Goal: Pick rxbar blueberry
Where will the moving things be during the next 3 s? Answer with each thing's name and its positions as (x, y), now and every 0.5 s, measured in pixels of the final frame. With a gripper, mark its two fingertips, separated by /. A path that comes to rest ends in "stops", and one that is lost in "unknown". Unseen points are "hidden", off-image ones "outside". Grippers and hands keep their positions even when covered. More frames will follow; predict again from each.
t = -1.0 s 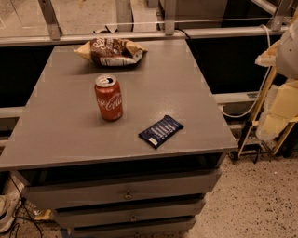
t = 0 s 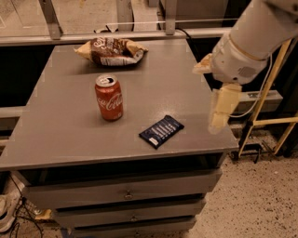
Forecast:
dark blue snack bar: (161, 132) (161, 132) (161, 132) (161, 132) (161, 132) (161, 126) (164, 113)
robot gripper: (213, 132)/(194, 71) (199, 137)/(175, 81) (184, 142)/(156, 91) (173, 145)/(146, 103) (168, 143)/(151, 119) (165, 134)/(155, 116) (167, 119)/(159, 104)

